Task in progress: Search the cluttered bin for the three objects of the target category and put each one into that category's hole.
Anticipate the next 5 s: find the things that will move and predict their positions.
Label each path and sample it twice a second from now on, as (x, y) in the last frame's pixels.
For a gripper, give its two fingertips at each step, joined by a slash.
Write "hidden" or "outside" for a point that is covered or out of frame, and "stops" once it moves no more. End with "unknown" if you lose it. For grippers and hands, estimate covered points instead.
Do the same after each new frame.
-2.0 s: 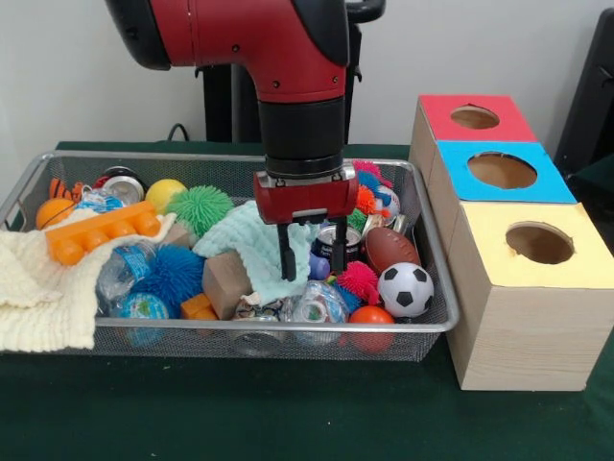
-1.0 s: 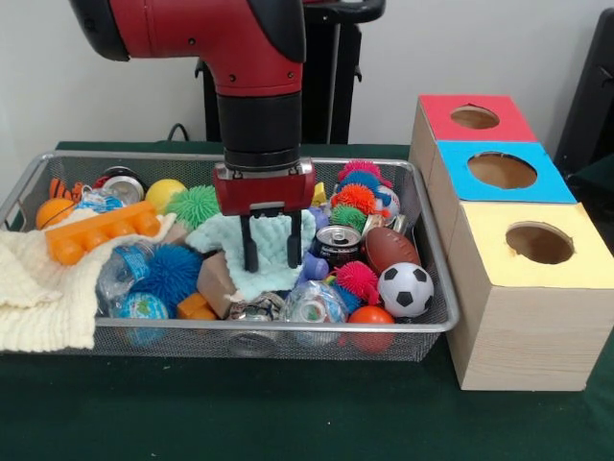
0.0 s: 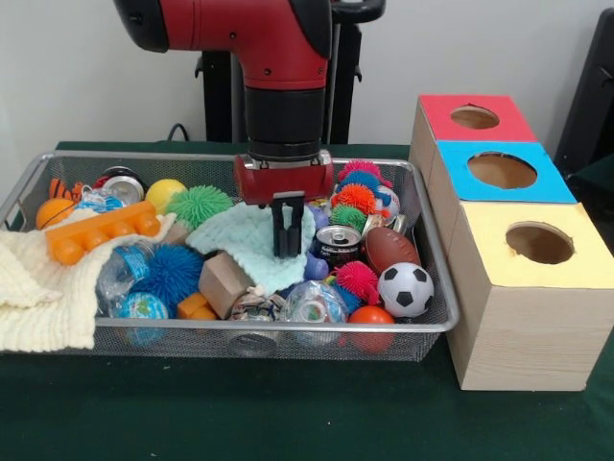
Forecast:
mint green cloth: (257, 243) (257, 240) (257, 239) (256, 245) (256, 247) (256, 247) (255, 239) (252, 224) (250, 210) (255, 192) (261, 169)
gripper: (286, 258)/(286, 258) (295, 250)/(265, 253) (304, 249)/(272, 252) (290, 262)/(257, 265) (289, 286)/(266, 289) (286, 289)/(286, 289) (272, 255)/(272, 255) (256, 184)/(256, 184) (264, 155)/(264, 155) (280, 122)/(280, 122) (279, 91)/(279, 91)

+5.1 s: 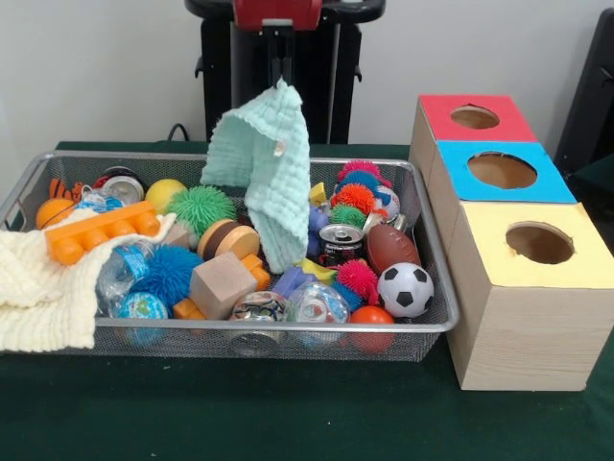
mint green cloth: (262, 165) (264, 135) (267, 132) (276, 151) (285, 180) stops
gripper: (278, 83)/(278, 83) (269, 53)/(269, 53) (269, 44)/(269, 44) (290, 46)/(258, 45) (311, 53)/(280, 53) (340, 85)/(309, 86) (361, 125)/(329, 126) (365, 160)/(331, 162) (360, 196)/(325, 197) (360, 232)/(323, 233) (355, 256)/(317, 256)

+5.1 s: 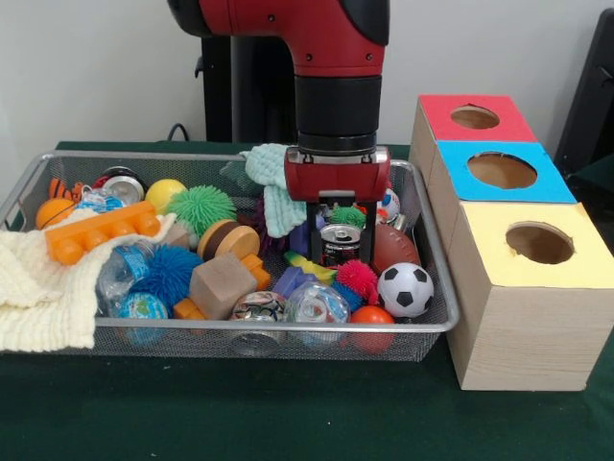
clear crushed plastic bottle: (318, 312) (318, 312) (318, 312) (318, 312) (319, 314) (324, 320) (347, 313) (346, 313) (335, 314) (322, 305) (317, 278)
gripper: (355, 260)/(317, 260) (354, 281)/(316, 281) (351, 289)/(312, 289) (330, 290)/(291, 289) (299, 290)/(261, 289) (317, 295)/(279, 295) (368, 298)/(333, 299) (363, 297)/(328, 298) (348, 298)/(321, 299) (328, 293)/(320, 293) (323, 259)/(314, 259)

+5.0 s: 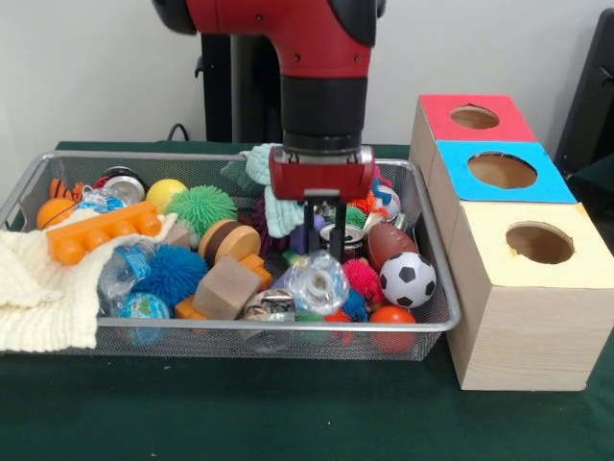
clear crushed plastic bottle: (318, 282) (312, 241) (307, 210) (311, 201) (322, 201) (331, 205) stops
gripper: (323, 264)/(315, 264) (321, 212)/(312, 212) (310, 186)/(302, 186) (318, 175)/(310, 176) (333, 176)/(300, 177) (319, 177)/(286, 178) (280, 179)/(246, 180) (239, 167)/(207, 168) (236, 163)/(206, 167) (234, 177)/(203, 182) (237, 186)/(205, 192)

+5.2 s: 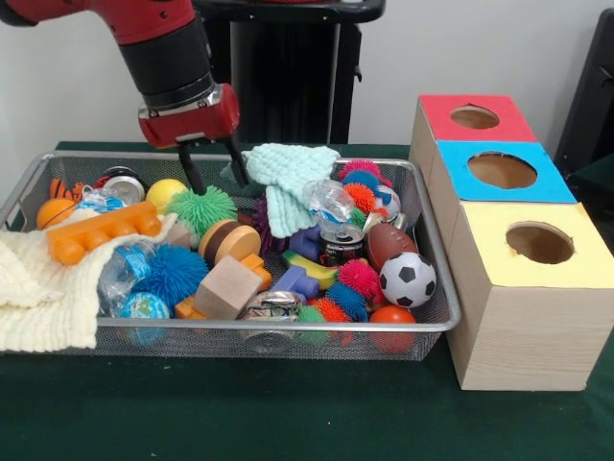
crushed bottle with blue label: (125, 277) (125, 277) (125, 277) (125, 277) (125, 277) (125, 277) (125, 277) (125, 277) (125, 277) (118, 278) (103, 283)
gripper: (236, 188)/(204, 194) (207, 184)/(174, 190) (165, 181)/(131, 187) (141, 186)/(101, 190) (161, 211)/(117, 214) (173, 228)/(129, 232) (122, 221)/(76, 221) (70, 219)/(23, 217) (101, 240)/(56, 238) (145, 268)/(104, 269) (116, 289)/(77, 290)

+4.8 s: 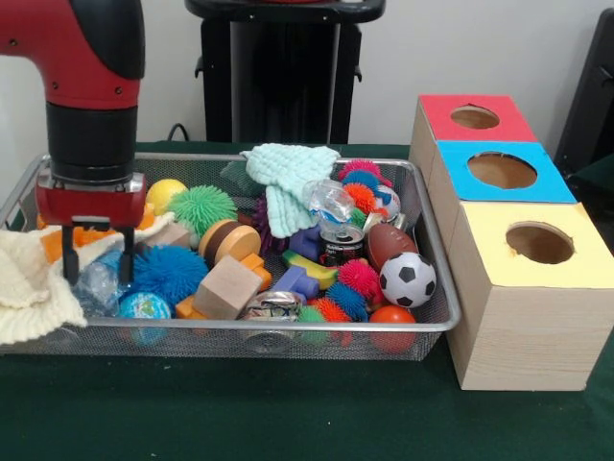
crushed bottle with blue label: (100, 282) (108, 284) (105, 285) (117, 274) (168, 252) (216, 228) (228, 224) (228, 223) (206, 217) (157, 206) (163, 211)
cream cloth: (44, 279) (46, 277) (45, 278) (51, 276) (63, 273) stops
gripper: (116, 283)/(76, 283) (126, 295)/(89, 296) (121, 299)/(89, 300) (125, 292)/(92, 293) (174, 265)/(143, 268) (223, 241)/(196, 244) (235, 237)/(208, 239) (237, 236)/(204, 238) (223, 232)/(190, 233) (173, 214)/(142, 215) (177, 209)/(146, 211)

